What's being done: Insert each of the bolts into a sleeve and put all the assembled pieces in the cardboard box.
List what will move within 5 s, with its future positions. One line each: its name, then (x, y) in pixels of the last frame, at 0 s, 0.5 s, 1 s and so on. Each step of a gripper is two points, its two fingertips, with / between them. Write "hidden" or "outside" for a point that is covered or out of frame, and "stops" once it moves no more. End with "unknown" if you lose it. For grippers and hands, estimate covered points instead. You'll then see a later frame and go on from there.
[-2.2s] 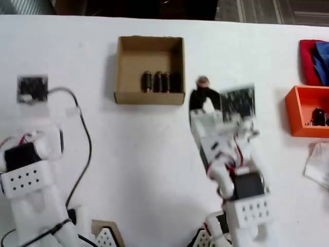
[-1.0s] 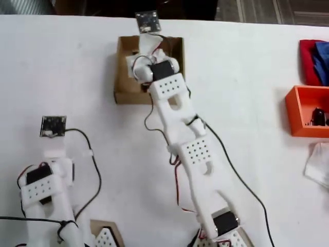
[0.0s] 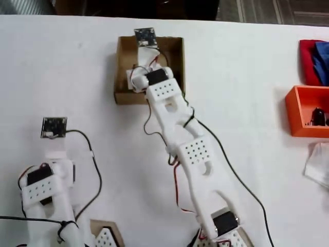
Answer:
bolt in black sleeve: (138, 75) hidden hidden hidden (142, 82) stops
left gripper: (61, 163)/(68, 162) (61, 163)/(68, 162) (61, 163)/(68, 162) (61, 163)/(68, 162) (52, 150)/(59, 149) (49, 122)/(57, 122) (49, 117)/(57, 118) (51, 127)/(60, 128) (59, 141)/(67, 142) (68, 156)/(75, 157) (76, 168)/(82, 169)
right gripper: (135, 77)/(143, 74) (135, 78)/(144, 76) (136, 80)/(145, 78) (137, 74)/(146, 72) (152, 60)/(162, 58) (208, 35)/(221, 34) (259, 79)/(275, 82) (237, 116)/(250, 117) (224, 130)/(236, 131) (212, 144)/(221, 145) (204, 157)/(212, 158)

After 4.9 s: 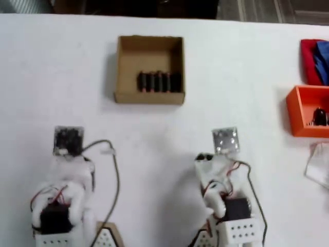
left gripper: (74, 168)/(81, 168) (82, 170)/(88, 171) (88, 172)/(94, 172) stops
right gripper: (202, 155)/(209, 155) (215, 165)/(222, 166) (224, 173)/(231, 174) (218, 170)/(225, 171) stops

